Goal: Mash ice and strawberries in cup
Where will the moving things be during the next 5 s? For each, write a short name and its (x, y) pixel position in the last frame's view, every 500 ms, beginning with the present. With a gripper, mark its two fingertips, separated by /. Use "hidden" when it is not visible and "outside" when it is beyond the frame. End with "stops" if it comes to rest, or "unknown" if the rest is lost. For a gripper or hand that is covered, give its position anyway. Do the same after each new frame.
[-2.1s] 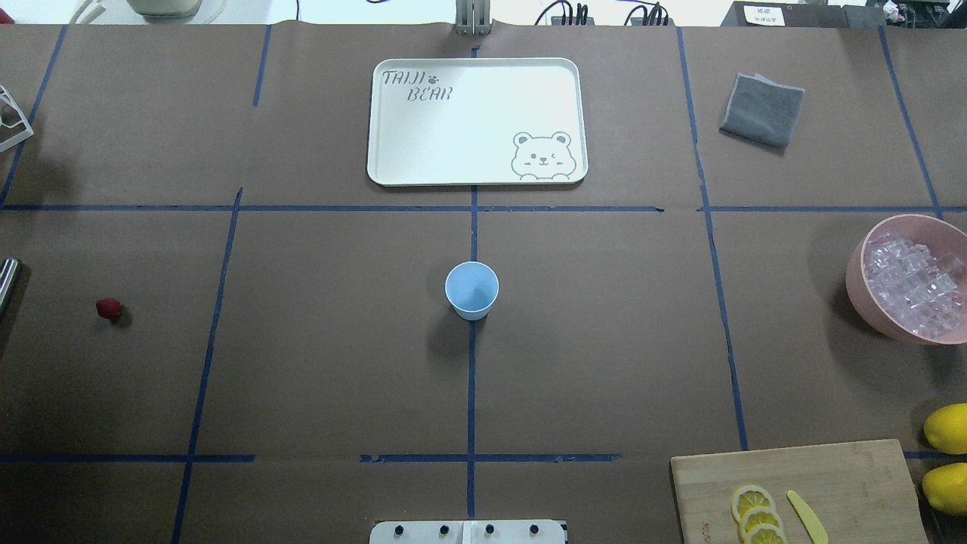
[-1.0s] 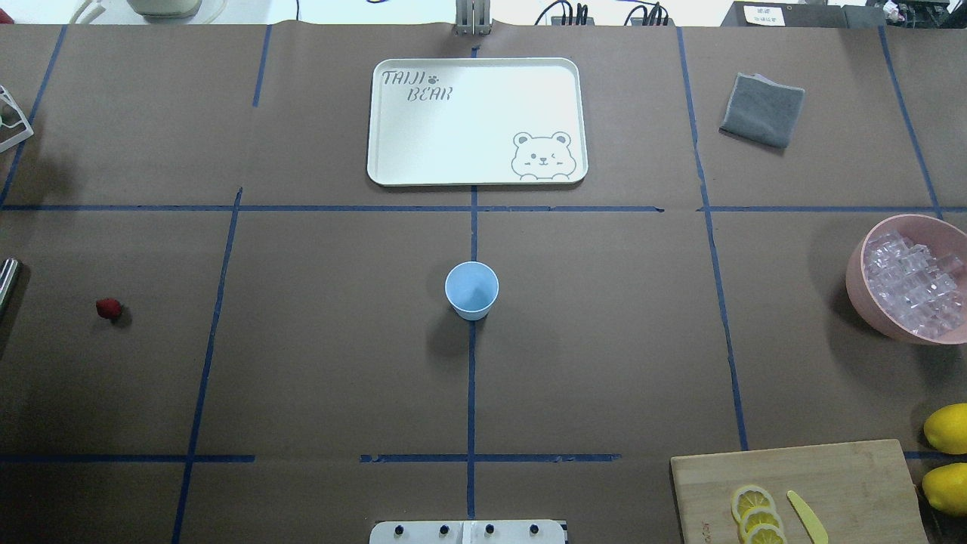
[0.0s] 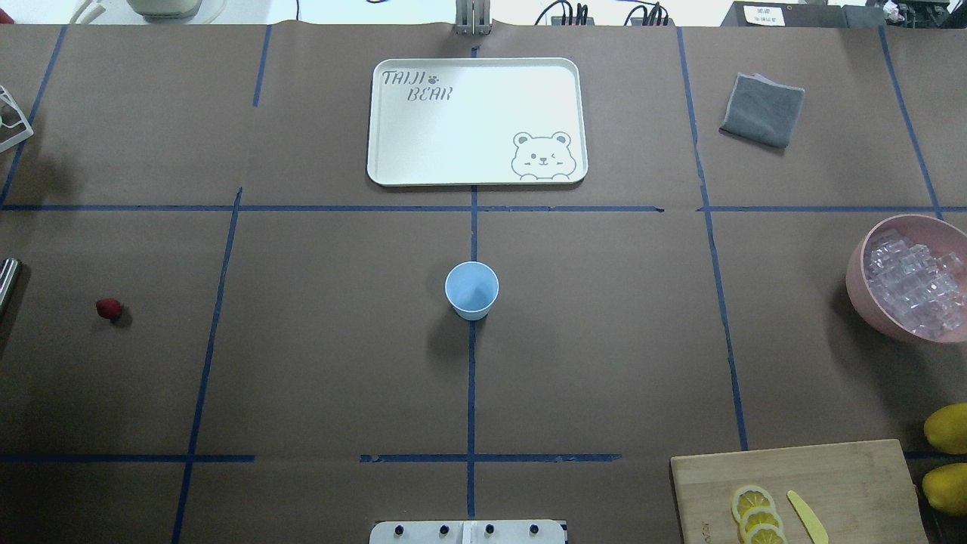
clear ice cube: (938, 295) (938, 295) (938, 295) (938, 295) (938, 295) (938, 295) (938, 295) (937, 294) (936, 290) (940, 280) (947, 252)
robot's right gripper: (965, 253)/outside (941, 270)/outside (929, 282)/(959, 266) (926, 289)/(956, 273) (920, 297)/(949, 281) (916, 304)/(943, 288) (919, 307)/(945, 292) (920, 306)/(944, 293) (916, 303)/(941, 289) (924, 300)/(934, 294) (940, 282)/(951, 276)

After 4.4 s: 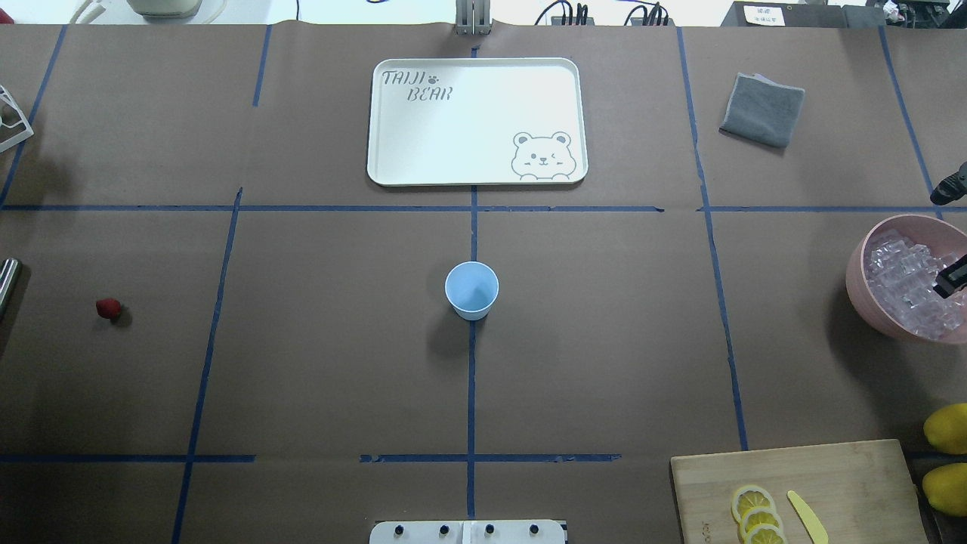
clear ice cube: (938, 287) (945, 260) (952, 232) (851, 211) (715, 194) (615, 223) (515, 253) (468, 269) (467, 275) (468, 281) (479, 294)
robot's right gripper: (920, 302)/(938, 292) (931, 290)/(942, 284) (950, 255)/(962, 249) (877, 202)/(890, 197) (695, 203)/(710, 202) (530, 242)/(546, 242) (458, 265)/(473, 266) (455, 272)/(469, 273) (454, 279)/(469, 279) (451, 281)/(472, 282) (433, 278)/(490, 280)

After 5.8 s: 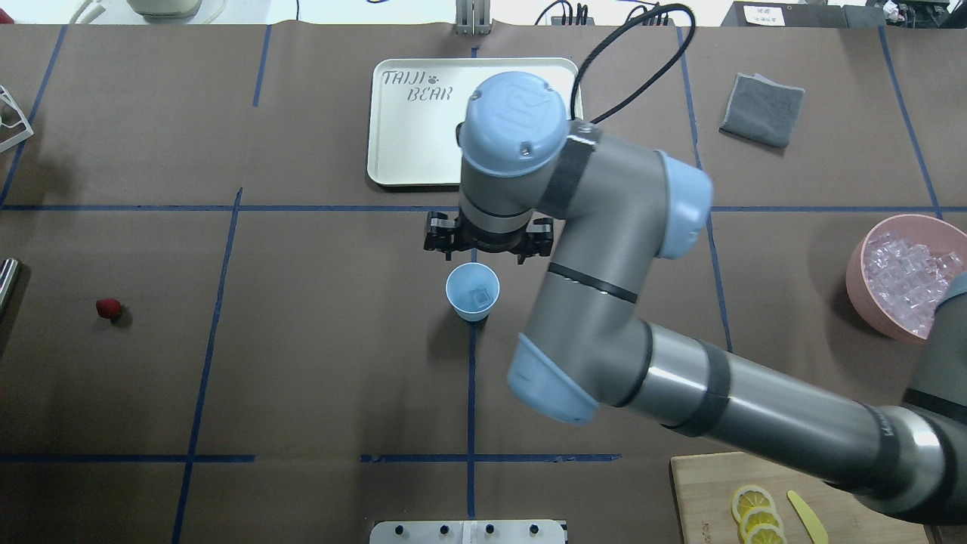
robot's right gripper: (449, 257)/(514, 261) (581, 255)/(649, 258) (754, 270)/(821, 261) (867, 298)/(926, 282) (898, 302)/(952, 283) (902, 303)/(948, 286) (894, 296)/(933, 284) (889, 308)/(925, 294) (883, 316)/(915, 303) (884, 318)/(914, 305) (891, 316)/(905, 310)

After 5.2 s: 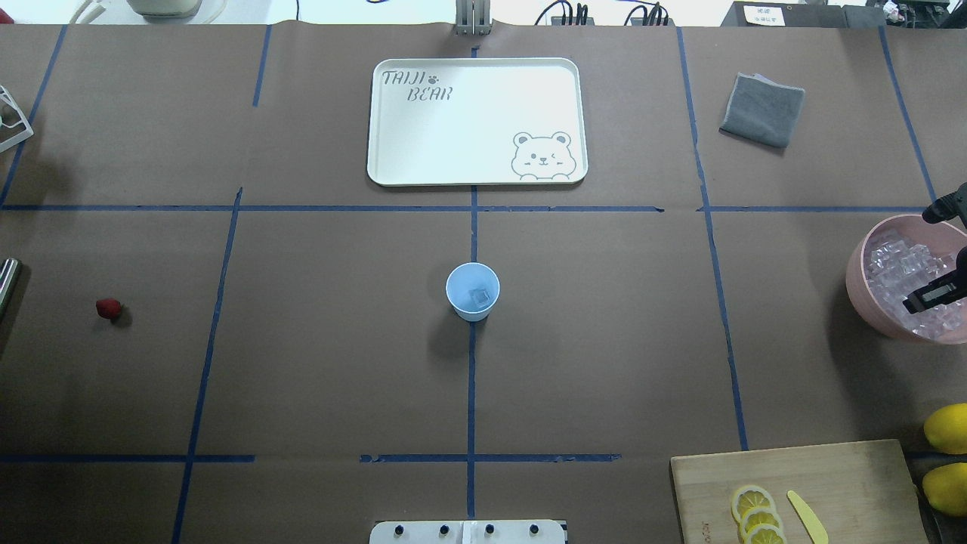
clear ice cube: (911, 307) (916, 280) (808, 230) (621, 243) (503, 275) (470, 281) (469, 281) (468, 291) stops
robot's right gripper: (893, 314)/(905, 309) (903, 291)/(915, 287) (808, 229)/(822, 226) (606, 248)/(622, 247) (478, 283)/(494, 284) (457, 284)/(472, 285) (456, 284)/(471, 285) (446, 282)/(480, 285) (440, 281)/(485, 285) (428, 277)/(491, 282) (477, 244)/(543, 250)

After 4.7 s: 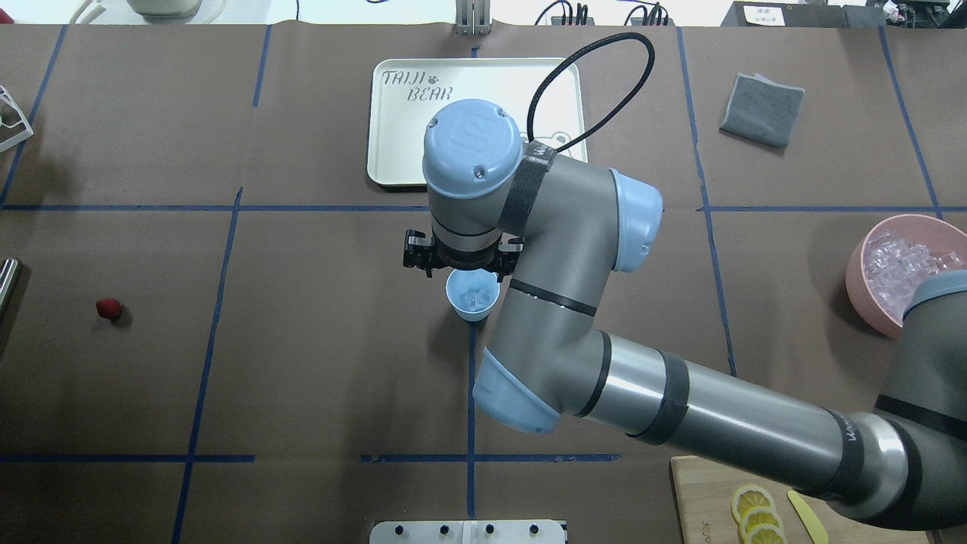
robot's right gripper: (429, 272)/(492, 277) (526, 235)/(594, 239) (722, 218)/(788, 212) (840, 221)/(900, 212) (879, 240)/(933, 234) (889, 258)/(941, 255) (879, 265)/(932, 260) (877, 270)/(922, 265) (880, 272)/(914, 267) stops

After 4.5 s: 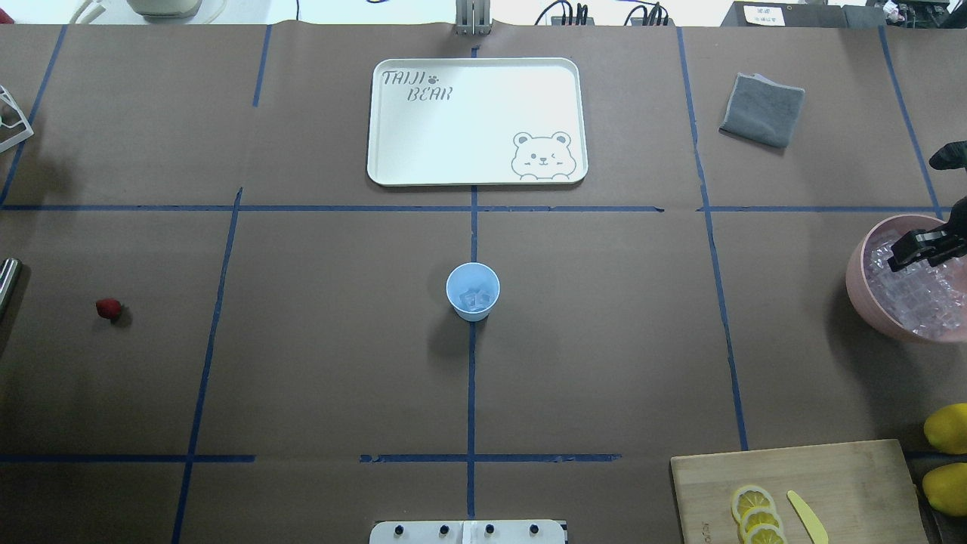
clear ice cube: (902, 267) (908, 262) (914, 256) (913, 238) (822, 212) (635, 231) (523, 267) (481, 282) (472, 282) (471, 293) (473, 300)
robot's right gripper: (877, 275)/(911, 270) (878, 275)/(908, 271) (889, 268)/(902, 266) (900, 246)/(913, 244) (813, 202)/(827, 200) (615, 230)/(631, 231) (492, 272)/(507, 274) (465, 280)/(480, 282) (458, 282)/(473, 283) (449, 280)/(482, 283) (436, 275)/(493, 280)

